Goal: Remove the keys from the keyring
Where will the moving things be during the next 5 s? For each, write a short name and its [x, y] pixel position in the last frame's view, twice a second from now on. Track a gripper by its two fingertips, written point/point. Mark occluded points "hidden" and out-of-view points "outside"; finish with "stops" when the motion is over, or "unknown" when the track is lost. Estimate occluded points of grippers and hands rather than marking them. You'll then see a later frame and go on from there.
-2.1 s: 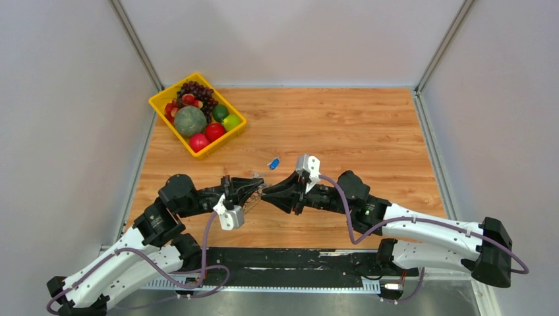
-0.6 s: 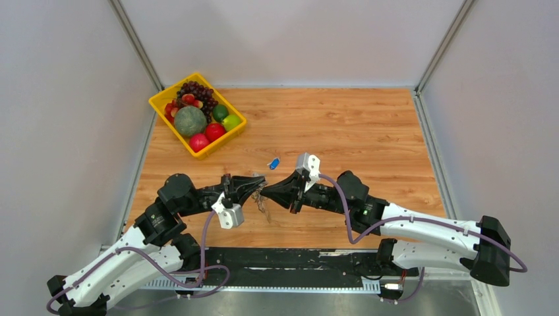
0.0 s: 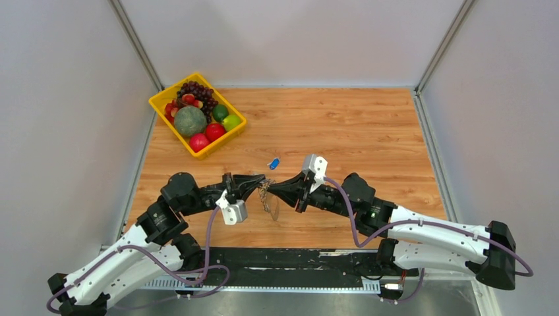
large metal keyring with tagged keys: [270, 200] [272, 199] [276, 199] [277, 196] [280, 198] [282, 205] [283, 206] [285, 212] stops
robot's left gripper: [266, 178]/[266, 178] [268, 178]/[268, 178] [269, 180]/[269, 180] [266, 172]/[268, 185] [261, 173]/[265, 190] [266, 188]/[266, 200] [270, 191]/[270, 199] [257, 175]/[260, 185] [260, 184]/[263, 195] [274, 192]/[274, 202] [277, 198]/[277, 207]
robot's right gripper: [269, 187]/[269, 187] [271, 187]/[271, 187] [274, 188]/[274, 188] [276, 186]/[276, 186] [278, 189]/[278, 189] [279, 195]/[279, 195] [279, 198]/[279, 198] [285, 198]/[285, 198] stops

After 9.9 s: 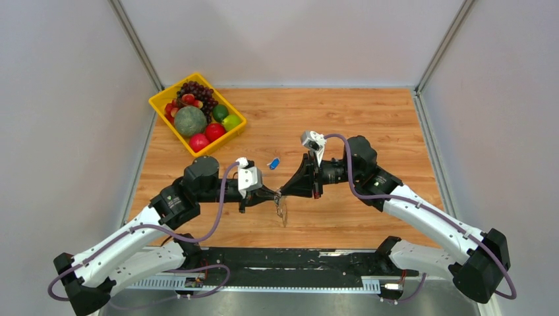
large metal keyring with tagged keys: [281, 208] [282, 207] [284, 207] [290, 206] [288, 203] [276, 209] [272, 210] [278, 204] [281, 199] [282, 196] [282, 194]
robot's left gripper: [277, 196]/[277, 196] [273, 193]/[273, 193] [278, 195]/[278, 195] [281, 199]/[281, 199] [278, 197]/[278, 197] [281, 181]/[281, 181] [272, 166]/[272, 166] [272, 174]/[273, 177] [274, 182]/[277, 191] stops
robot's right gripper: [280, 191]/[280, 191] [281, 190]/[281, 190] [280, 193]/[280, 193] [278, 199]/[278, 199] [275, 199]/[275, 199] [268, 193]/[268, 193] [274, 198]/[274, 198] [281, 191]/[281, 191] [283, 187]/[283, 187] [283, 183]/[283, 183] [284, 183]/[284, 183]

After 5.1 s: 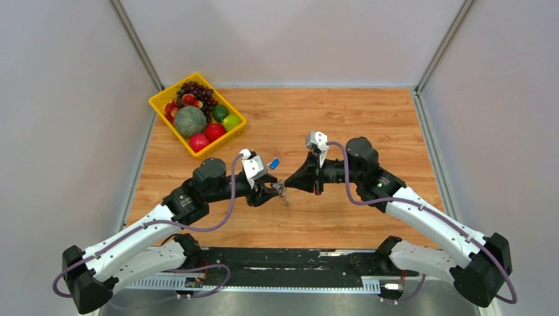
robot's left gripper: [277, 180]/[282, 192] [285, 175]/[291, 188] [267, 168]/[274, 182] [269, 175]/[275, 193] [272, 176]/[273, 203] [279, 187]/[278, 200] [279, 179]/[278, 201] [281, 181]/[281, 193] [275, 183]/[275, 183] [271, 181]/[271, 181] [274, 185]/[274, 185]

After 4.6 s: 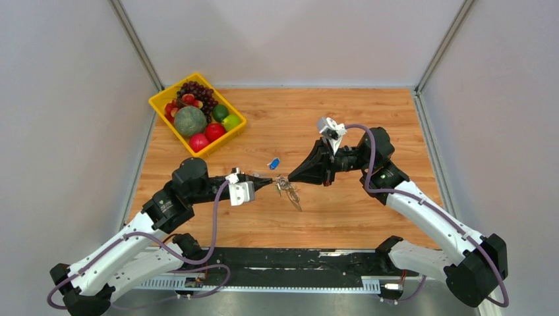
large metal keyring with tagged keys: [289, 193] [287, 193] [285, 194] [283, 198] [282, 201] [282, 200] [280, 202] [278, 203] [276, 205] [275, 208] [286, 218]
robot's right gripper: [289, 176]/[289, 176] [288, 177]/[288, 177] [285, 179]/[285, 179] [283, 182]/[283, 182] [283, 186]/[283, 186] [284, 188]/[283, 184] [284, 184]/[282, 178] [277, 191]/[276, 185] [275, 189]/[275, 189] [274, 183]/[274, 183] [275, 189]/[280, 168]

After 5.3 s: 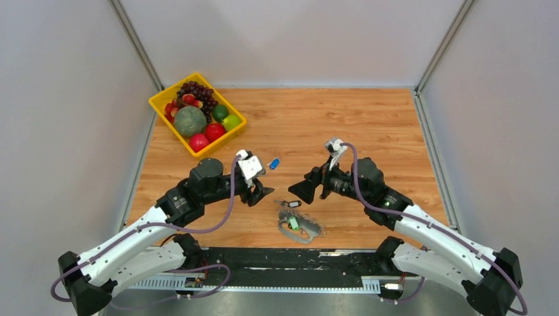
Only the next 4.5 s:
large metal keyring with tagged keys: [299, 224] [299, 224] [296, 224] [295, 226] [296, 230] [297, 231] [288, 238] [289, 234] [294, 215] [296, 209]
robot's left gripper: [265, 172]/[274, 189] [259, 201]/[274, 208] [257, 206]/[272, 207] [277, 215]/[281, 215] [284, 216]/[285, 216] [284, 215]/[285, 215] [286, 219]/[287, 219] [281, 208]/[285, 209] [266, 194]/[279, 200] [277, 198]/[286, 205]
robot's right gripper: [289, 188]/[304, 176] [312, 219]/[327, 220] [313, 229]/[326, 231] [306, 233]/[312, 233] [302, 231]/[308, 232] [300, 230]/[310, 230] [293, 242]/[300, 241] [297, 236]/[297, 236] [304, 216]/[304, 216] [306, 212]/[306, 212]

